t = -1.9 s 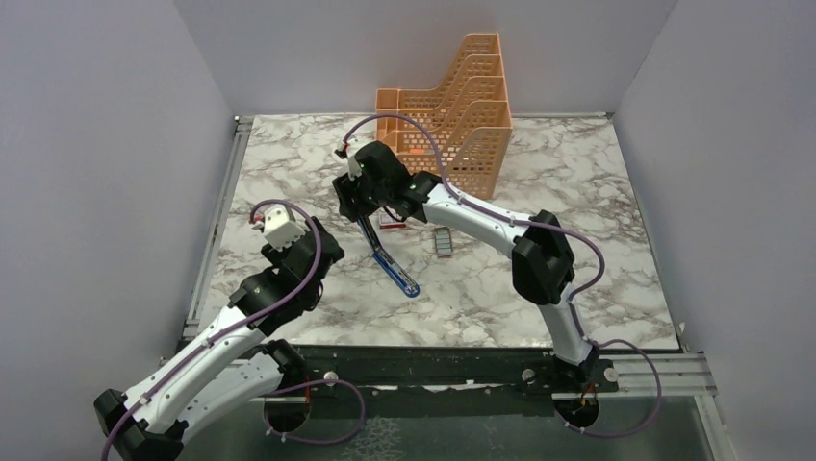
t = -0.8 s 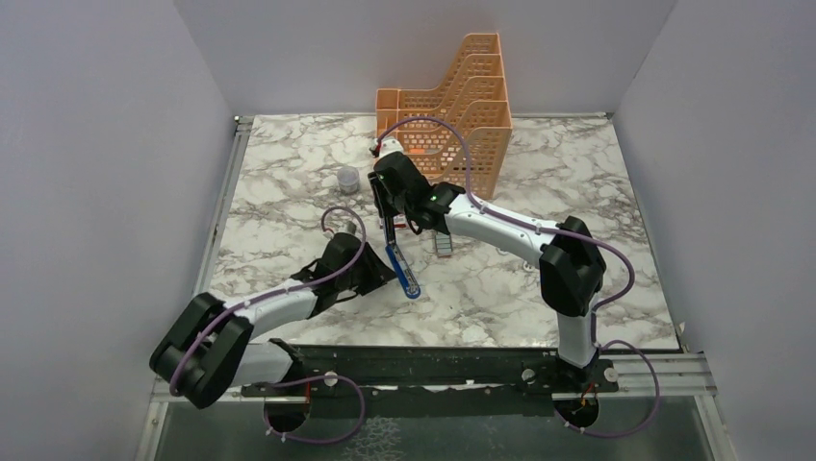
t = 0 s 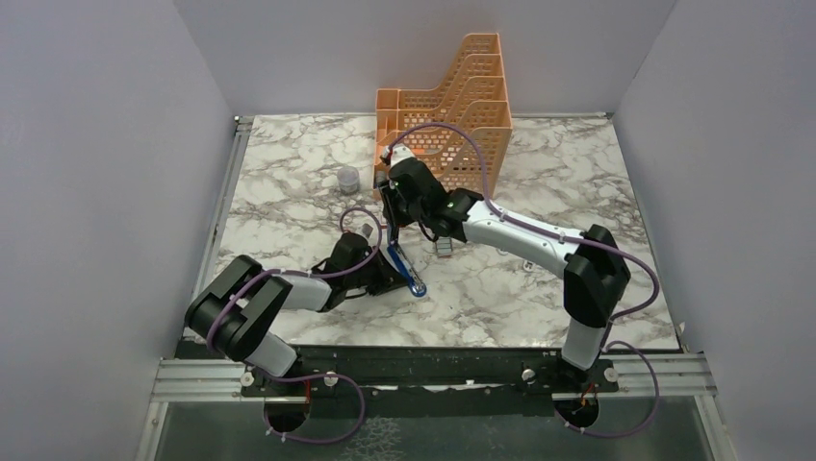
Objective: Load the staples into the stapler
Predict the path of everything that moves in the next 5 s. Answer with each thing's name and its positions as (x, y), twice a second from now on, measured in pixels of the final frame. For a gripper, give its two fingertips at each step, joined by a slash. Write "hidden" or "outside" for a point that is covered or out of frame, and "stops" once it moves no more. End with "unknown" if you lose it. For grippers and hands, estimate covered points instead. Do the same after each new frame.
blue stapler: (402, 259) (408, 264) (409, 265) (407, 264) (396, 253) (378, 240) (373, 236) stops
robot's left gripper: (406, 281)/(407, 280) (408, 278)/(409, 278) (408, 277)/(408, 276) (401, 275)/(403, 273) (374, 274)/(379, 271) (323, 244)/(339, 232) (310, 243)/(339, 227) (328, 229)/(361, 219) (348, 228)/(380, 221) (367, 230)/(395, 226) (392, 234)/(415, 230)
robot's right gripper: (384, 214)/(393, 210) (404, 240)/(412, 236) (411, 262)/(419, 258) (411, 277)/(419, 274) (401, 268)/(409, 265) (376, 253)/(385, 250) (370, 247)/(392, 238) (465, 212)/(492, 212) (504, 215)/(529, 221) (501, 213)/(518, 217) (505, 215)/(513, 217)

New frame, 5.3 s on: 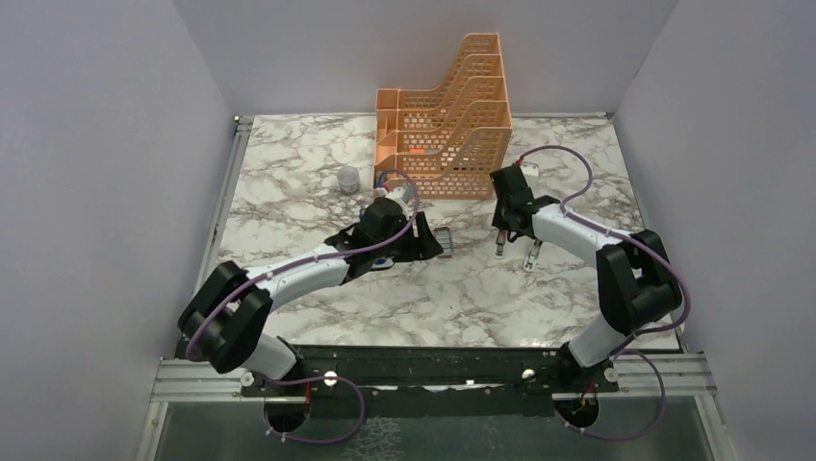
small pink stapler: (502, 237) (484, 249) (474, 256) (474, 257) hidden hidden hidden hidden hidden hidden hidden
robot's left gripper: (423, 250)/(442, 249) (452, 261)/(460, 260) (463, 268)/(467, 268) (468, 269)/(468, 269) (469, 268)/(469, 268) (468, 268)/(468, 268) (468, 268)/(468, 268) (465, 268)/(466, 267) (456, 267)/(460, 266) (443, 264)/(449, 263) (424, 249)/(433, 247)
robot's right gripper: (499, 220)/(507, 222) (475, 232)/(483, 233) (473, 236)/(480, 237) (471, 239)/(479, 240) (472, 249)/(480, 250) (470, 260)/(478, 260) (469, 273)/(477, 273) (469, 274)/(477, 274) (465, 268)/(484, 268) (466, 273)/(484, 273) (461, 253)/(471, 254)

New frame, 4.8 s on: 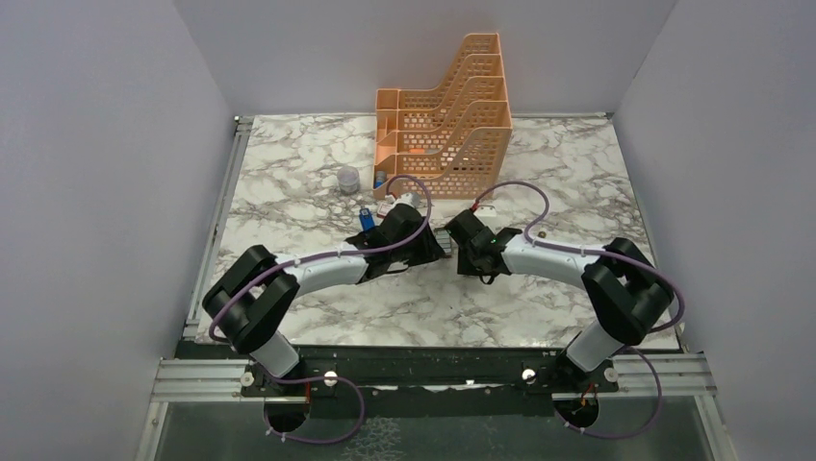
small white stapler: (534, 251) (534, 251) (534, 251) (534, 251) (533, 251) (529, 253) (494, 264) (490, 265) (490, 265) (490, 269) hidden
robot's left gripper: (434, 254)/(443, 252) (420, 249)/(429, 247) (414, 245)/(428, 243) (412, 245)/(428, 242) (412, 245)/(428, 242) (412, 247)/(429, 243) (441, 269)/(450, 268) (474, 277)/(478, 277) (482, 278)/(482, 278) stops
robot's right gripper: (465, 267)/(477, 268) (459, 239)/(471, 241) (496, 203)/(519, 211) (537, 215)/(559, 226) (538, 231)/(551, 237) (531, 236)/(538, 239) (495, 245)/(502, 247) (490, 248)/(498, 250) (489, 249)/(496, 251) (488, 259)/(496, 261) (484, 278)/(492, 279)

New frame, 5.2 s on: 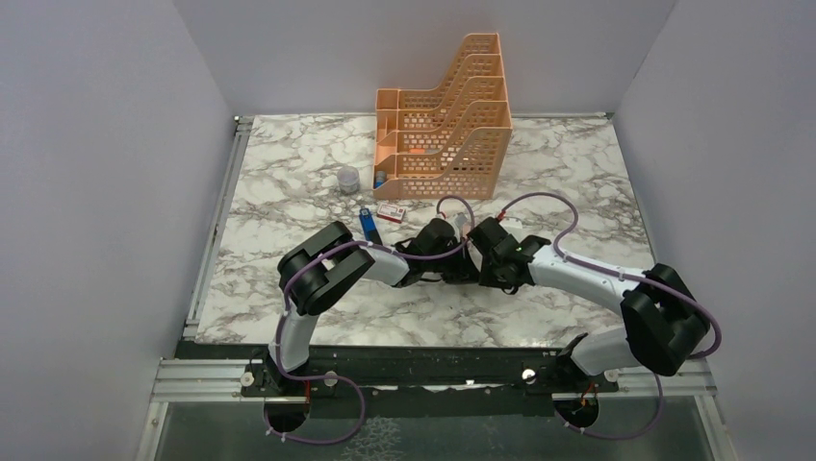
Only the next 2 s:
robot's left gripper: (482, 278)/(482, 278) (480, 276)/(481, 276) (463, 272)/(471, 272) (405, 218)/(442, 223) (283, 200)/(329, 194)
robot's right gripper: (484, 282)/(492, 284) (483, 284)/(491, 285) (482, 264)/(508, 271) (516, 223)/(554, 235) (570, 205)/(611, 221)

